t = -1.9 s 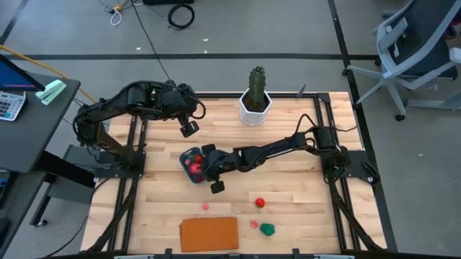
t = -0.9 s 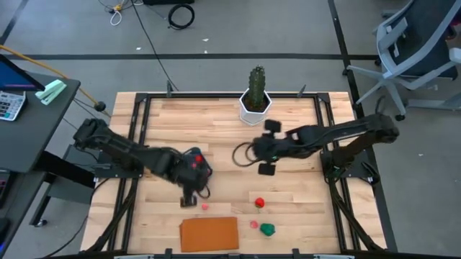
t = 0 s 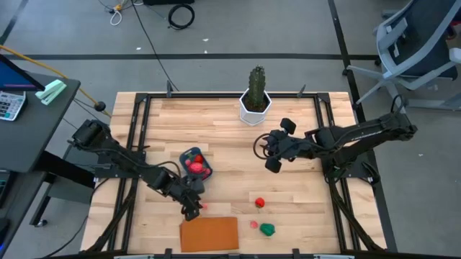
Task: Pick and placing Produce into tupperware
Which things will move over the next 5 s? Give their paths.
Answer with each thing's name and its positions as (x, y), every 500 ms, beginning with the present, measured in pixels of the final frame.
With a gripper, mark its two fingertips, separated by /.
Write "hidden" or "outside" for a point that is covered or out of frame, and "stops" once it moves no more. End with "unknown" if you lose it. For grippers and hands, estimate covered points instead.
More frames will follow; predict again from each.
small pink berry: (205, 206) (227, 218) (245, 229) (245, 233) (245, 233) hidden hidden hidden hidden hidden hidden
robot's left gripper: (200, 200)/(202, 208) (204, 208)/(207, 215) (210, 202)/(213, 209) (226, 203)/(227, 211) (245, 216)/(243, 225) (244, 227)/(243, 236) (245, 230)/(244, 239) (244, 231)/(244, 240) (246, 232)/(245, 239) (248, 225)/(248, 228) (212, 169)/(213, 172)
robot's right gripper: (260, 146)/(263, 139) (261, 157)/(263, 150) (262, 161)/(264, 154) (268, 185)/(268, 178) (271, 193)/(271, 186) stops

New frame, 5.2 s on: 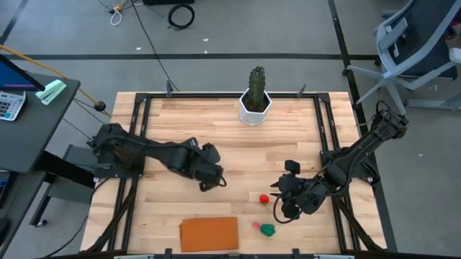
red strawberry: (264, 199) (264, 199) (264, 199) (264, 199) (264, 199) (264, 199) (264, 199) (264, 199) (263, 199) (256, 199) (239, 183)
robot's left gripper: (206, 161)/(208, 165) (195, 161)/(197, 164) (189, 155)/(191, 158) (185, 159)/(188, 164) (192, 154)/(195, 161) (211, 149)/(213, 156) (215, 150)/(217, 156) (218, 149)/(220, 155) stops
robot's right gripper: (271, 194)/(271, 187) (271, 194)/(271, 187) (270, 193)/(271, 185) (270, 190)/(270, 183) (270, 189)/(271, 182) (267, 205)/(267, 198) (269, 214)/(268, 206) (268, 211)/(267, 204) (266, 210)/(266, 206) (263, 203)/(263, 203) (243, 185)/(243, 185)

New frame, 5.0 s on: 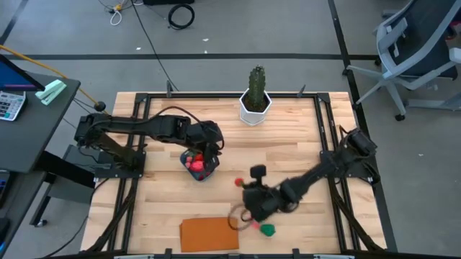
red strawberry: (239, 183) (211, 175) (204, 172) stops
robot's left gripper: (219, 148)/(221, 153) (208, 130)/(209, 133) (203, 128)/(204, 130) (203, 128)/(204, 130) (203, 128)/(204, 129) (203, 128)/(204, 129) (203, 128)/(204, 129) (203, 142)/(203, 143) (202, 151)/(202, 151) stops
robot's right gripper: (243, 185)/(243, 185) (211, 173)/(211, 173) (208, 168)/(208, 168) (206, 170)/(206, 170) (210, 170)/(210, 169) (210, 173)/(209, 166) (264, 202)/(262, 194) (278, 237)/(276, 227) (274, 240)/(276, 227) (267, 233)/(270, 220) (267, 235)/(270, 222)

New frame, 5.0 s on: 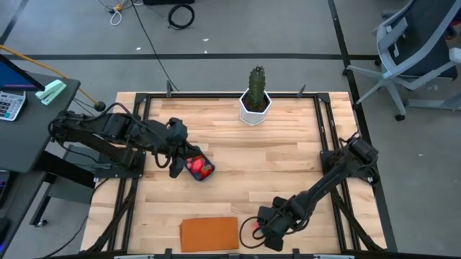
green bell pepper: hidden hidden hidden hidden hidden (215, 175) (204, 167) (194, 159) (191, 158) stops
robot's right gripper: (267, 235)/(270, 222) (268, 237)/(271, 224) (265, 236)/(268, 224) (263, 233)/(266, 222) (247, 213)/(248, 202) (213, 175)/(215, 165) (203, 154)/(204, 145) (189, 158)/(191, 149) (192, 160)/(194, 151) (193, 164)/(195, 154) (193, 162)/(196, 150)

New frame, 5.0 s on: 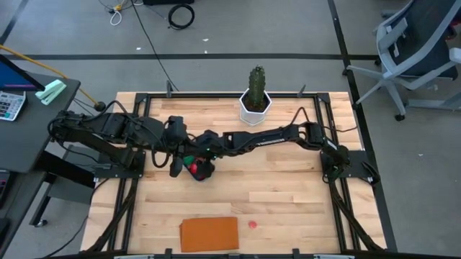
pink raspberry: (252, 224) (252, 224) (252, 224) hidden hidden hidden hidden (206, 168) hidden (161, 181) (161, 181)
robot's left gripper: (204, 150)/(204, 150) (205, 150)/(205, 151) (210, 153)/(210, 154) (215, 155)/(215, 156) (215, 156)/(215, 156) (215, 156)/(215, 156) (215, 156)/(215, 156) (215, 155)/(215, 155) (213, 154)/(213, 155) (212, 156)/(212, 157) (189, 164)/(189, 164)
robot's right gripper: (193, 162)/(196, 150) (230, 186)/(232, 172) (271, 224)/(272, 210) (259, 226)/(258, 213) (254, 230)/(252, 217) (251, 228)/(250, 219) (237, 201)/(237, 199) (211, 173)/(211, 170) (192, 178)/(192, 171) (193, 184)/(193, 174) (206, 203)/(204, 193)

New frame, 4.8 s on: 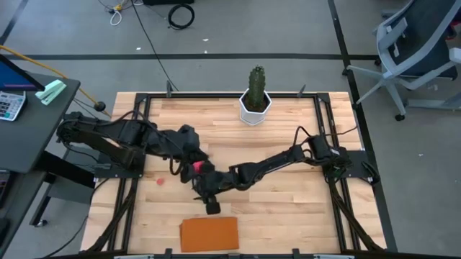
robot's left gripper: (209, 157)/(209, 157) (170, 178)/(170, 179) (159, 189)/(162, 192) (157, 183)/(167, 190) (149, 178)/(158, 184) (153, 180)/(161, 186) (156, 180)/(163, 185) (159, 181)/(164, 185) (170, 177)/(170, 177) (193, 161)/(194, 162) (199, 164)/(201, 165)
robot's right gripper: (194, 199)/(193, 189) (232, 195)/(232, 186) (268, 196)/(269, 187) (276, 189)/(279, 181) (273, 182)/(276, 173) (272, 178)/(274, 170) (272, 178)/(274, 170) (272, 178)/(274, 170) (272, 178)/(274, 170) (270, 173)/(273, 166) (270, 173)/(273, 165)

